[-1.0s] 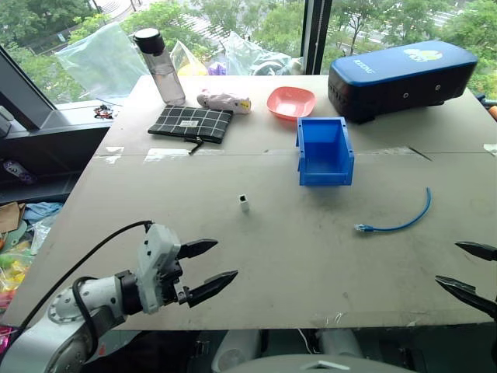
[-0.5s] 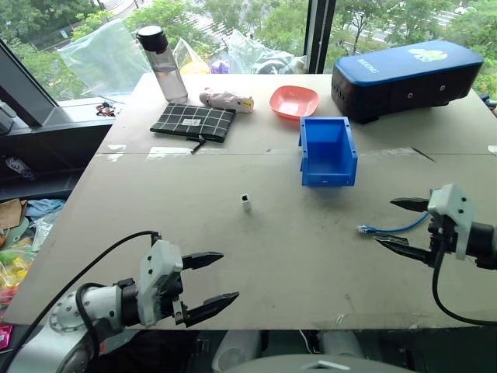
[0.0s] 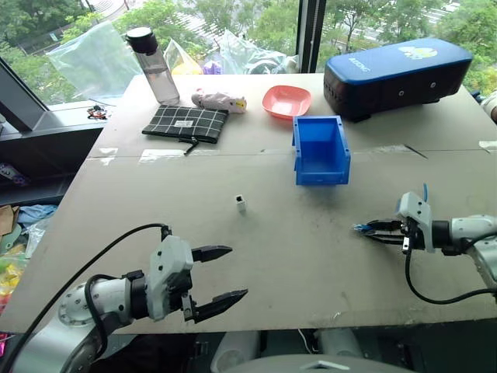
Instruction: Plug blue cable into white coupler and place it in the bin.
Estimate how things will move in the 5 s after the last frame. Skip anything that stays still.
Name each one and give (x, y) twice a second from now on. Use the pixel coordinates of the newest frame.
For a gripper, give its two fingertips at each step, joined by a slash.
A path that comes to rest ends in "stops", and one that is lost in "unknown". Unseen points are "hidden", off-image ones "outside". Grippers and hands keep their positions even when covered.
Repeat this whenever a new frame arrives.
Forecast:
blue ethernet cable: (401, 222) (371, 228) (362, 225) (360, 224) (360, 224) (371, 207) (381, 197) (389, 193) (391, 192) (383, 191) (376, 185)
white coupler: (244, 203) (244, 203) (244, 203) hidden hidden hidden hidden hidden (244, 203) (253, 206) (274, 215)
left gripper: (232, 249)/(248, 291) (237, 239)/(253, 279) (258, 222)/(273, 258) (285, 219)/(294, 244) (309, 227)/(313, 238) (327, 220)/(329, 225) (336, 214)/(337, 218) (300, 198)/(308, 208) (233, 179)/(254, 200) (235, 191)/(253, 210) (265, 205)/(275, 221)
right gripper: (363, 225)/(362, 233) (335, 232)/(334, 239) (328, 215)/(324, 239) (352, 222)/(342, 247) (376, 237)/(357, 259) (360, 221)/(344, 233) (343, 196)/(336, 200) (345, 192)/(342, 195) (348, 192)/(344, 196) (340, 197)/(336, 201) (331, 201)/(327, 206)

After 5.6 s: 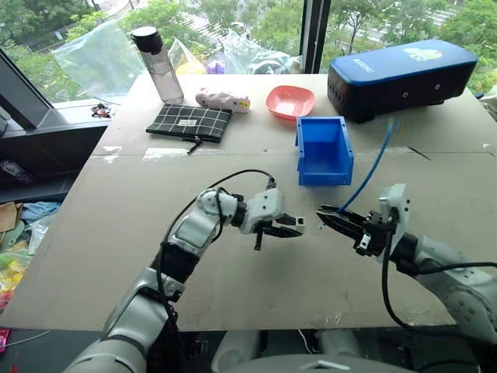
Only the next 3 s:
blue ethernet cable: (367, 177) (337, 179) (322, 178) (313, 178) (312, 180) (319, 154) (325, 134)
white coupler: (301, 225) (308, 232) (306, 233) (306, 234) (304, 237) (311, 198) (316, 167)
left gripper: (301, 222)/(302, 234) (309, 228)/(308, 241) (308, 228)/(307, 240) (307, 229)/(306, 241) (308, 221)/(309, 246) (284, 199)/(296, 223) (264, 181)/(285, 204)
right gripper: (320, 206)/(316, 212) (307, 211)/(304, 218) (302, 214)/(299, 222) (299, 218)/(296, 226) (299, 218)/(297, 226) (309, 168)/(307, 173) (318, 127)/(315, 131)

